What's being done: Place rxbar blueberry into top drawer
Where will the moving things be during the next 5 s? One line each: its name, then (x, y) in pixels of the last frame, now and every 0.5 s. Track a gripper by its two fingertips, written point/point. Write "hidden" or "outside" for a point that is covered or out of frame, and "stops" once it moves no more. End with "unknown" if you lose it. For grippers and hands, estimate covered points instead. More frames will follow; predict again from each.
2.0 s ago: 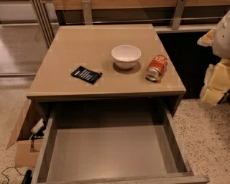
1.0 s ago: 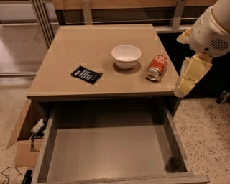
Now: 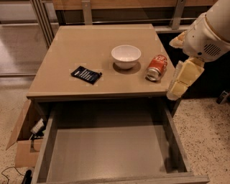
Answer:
robot gripper with yellow fingers: (171, 97)/(170, 43) (139, 88)/(142, 37) (118, 84)/(125, 35) (112, 85)/(123, 38) (111, 86)/(123, 38) (101, 82)/(116, 42) (91, 80)/(109, 46) (87, 81)/(104, 49) (83, 82)/(100, 51) (79, 84)/(96, 54) (77, 87)/(93, 57)

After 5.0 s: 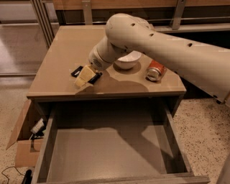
dark blue RXBAR blueberry bar: (87, 75) (87, 75) (87, 75) (87, 75) (87, 75) (86, 76) (84, 79) (86, 75) (89, 74) (95, 82) (103, 103)
robot gripper with yellow fingers: (77, 87)/(93, 57) (75, 91)/(92, 62) (75, 92)/(92, 64) (76, 91)/(91, 66) (76, 89)/(90, 68) (77, 88)/(88, 69) (78, 84)/(84, 72) (80, 80)/(86, 68) (83, 79)/(89, 68) (89, 86)/(95, 76) (98, 109)/(104, 98)

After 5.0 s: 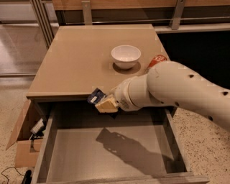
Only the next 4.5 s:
dark blue RXBAR blueberry bar: (103, 103) (106, 110) (110, 119) (113, 127) (114, 132) (112, 132) (110, 132) (111, 132) (112, 132) (113, 132)
robot gripper with yellow fingers: (98, 109)/(104, 98) (101, 115)/(108, 103) (105, 124)/(112, 111) (107, 131)/(115, 119) (109, 135)/(116, 125) (107, 136)/(114, 126) (105, 136)/(112, 126) (105, 137)/(113, 124) (102, 141)/(117, 121) (101, 143)/(119, 118)

